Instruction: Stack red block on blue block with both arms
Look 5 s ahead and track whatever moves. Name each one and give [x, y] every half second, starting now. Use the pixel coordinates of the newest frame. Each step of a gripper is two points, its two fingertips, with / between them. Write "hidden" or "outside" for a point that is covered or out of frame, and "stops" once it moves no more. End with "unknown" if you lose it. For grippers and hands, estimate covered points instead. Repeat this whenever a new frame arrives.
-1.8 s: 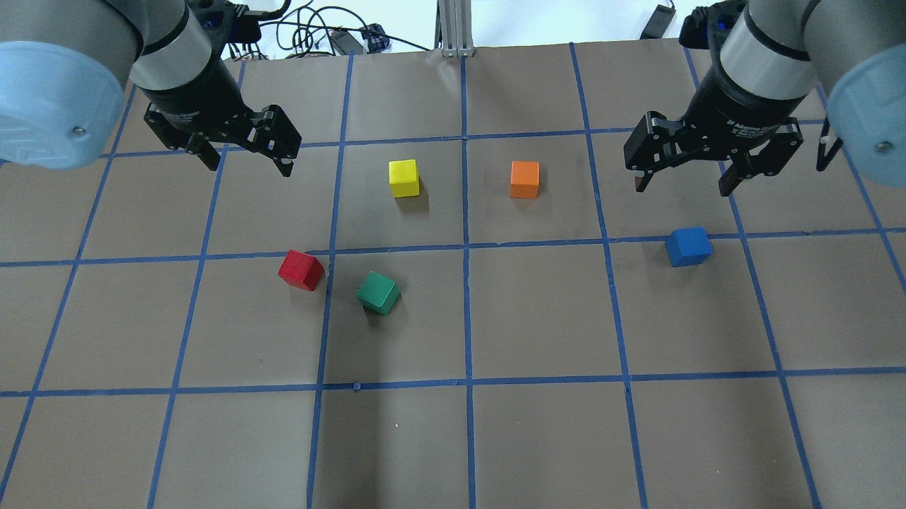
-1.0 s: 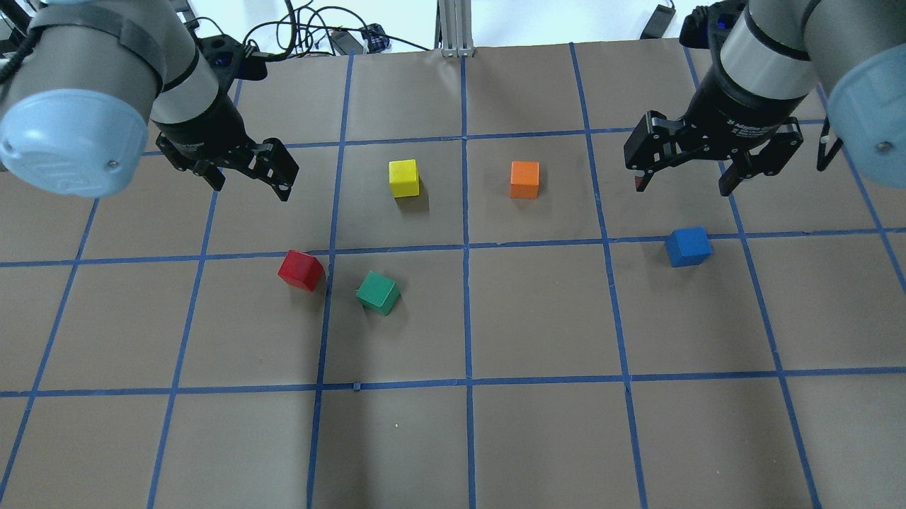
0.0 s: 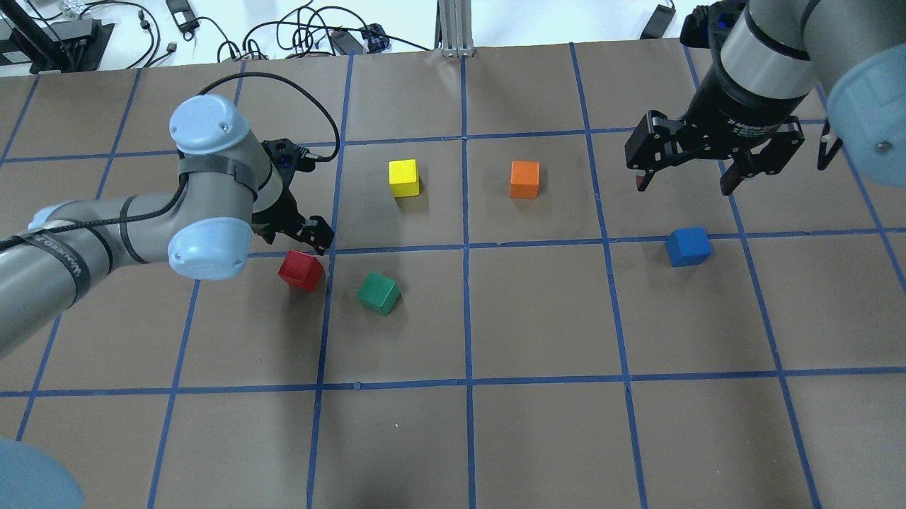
red block: [302, 270] [301, 253] [300, 236] [358, 219] [433, 213] [466, 231] [467, 243] stops
robot's left gripper: [274, 241]/[321, 251] [282, 265]/[326, 275] [288, 242]/[316, 248] [334, 206]/[364, 207] [420, 212]/[450, 211] [451, 233]/[480, 231] [437, 234]/[483, 231] [357, 187]/[411, 190] [255, 178]/[317, 184] [222, 172]/[291, 178] [215, 144]/[285, 149]
robot's right gripper: [643, 186]/[721, 190] [646, 186]/[723, 190] [646, 187]/[723, 191] [646, 188]/[723, 191] [646, 187]/[724, 191] [647, 186]/[725, 189] [647, 184]/[724, 187] [641, 170]/[717, 174] [612, 184]/[680, 188] [539, 186]/[599, 187] [481, 210]/[536, 210]

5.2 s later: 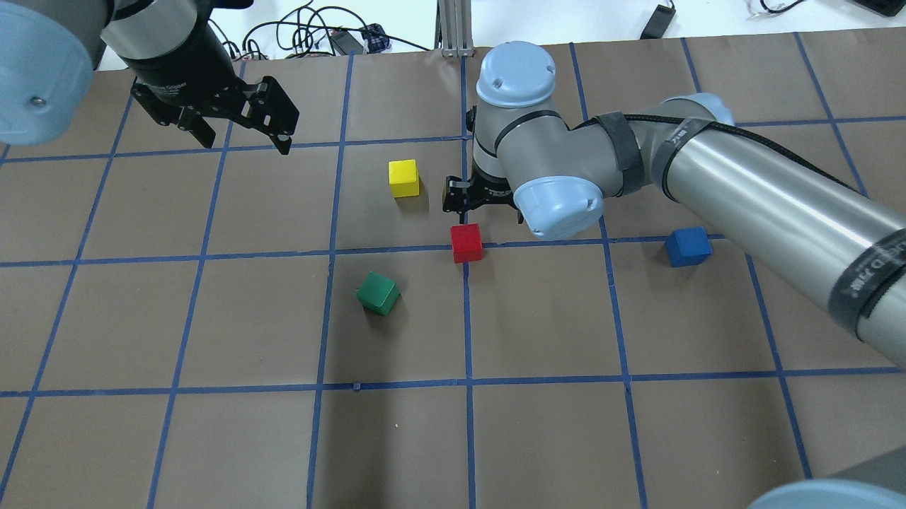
red block: [467, 243] [467, 243] [467, 243] [471, 238] [503, 225] [588, 211] [650, 205] [667, 215] [683, 225] [697, 232] [697, 233]
robot's right gripper: [466, 219]/[520, 219] [450, 235]/[500, 236] [448, 243]/[496, 244] [456, 244]/[485, 245] [473, 226]/[504, 226] [561, 202]/[594, 202] [639, 210]/[673, 210] [666, 226]/[699, 224] [678, 230]/[710, 227] stops

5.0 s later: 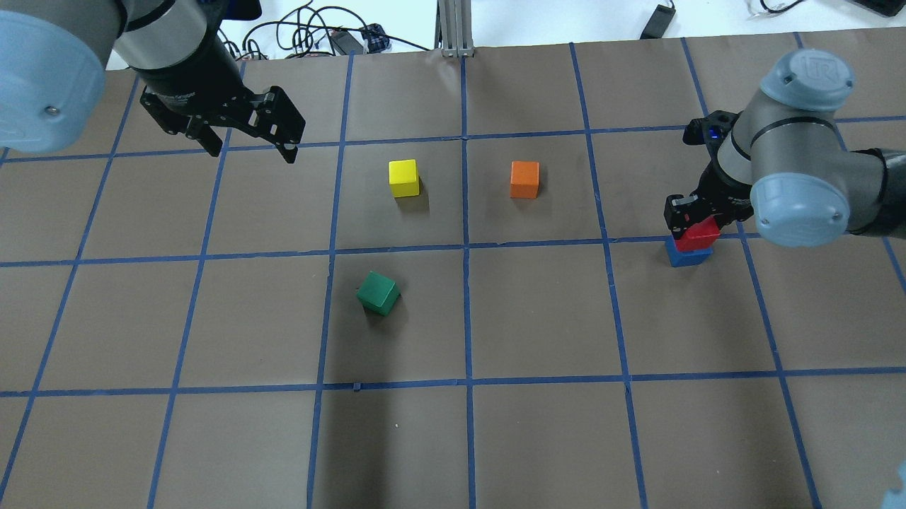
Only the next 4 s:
robot's right gripper: [678, 235]/[709, 232] [682, 235]/[713, 232] [684, 236]/[716, 233] [683, 239]/[714, 236] [681, 240]/[720, 236] [687, 225]/[743, 221] [708, 183]/[778, 186] [654, 177]/[728, 180] [644, 178]/[718, 183]

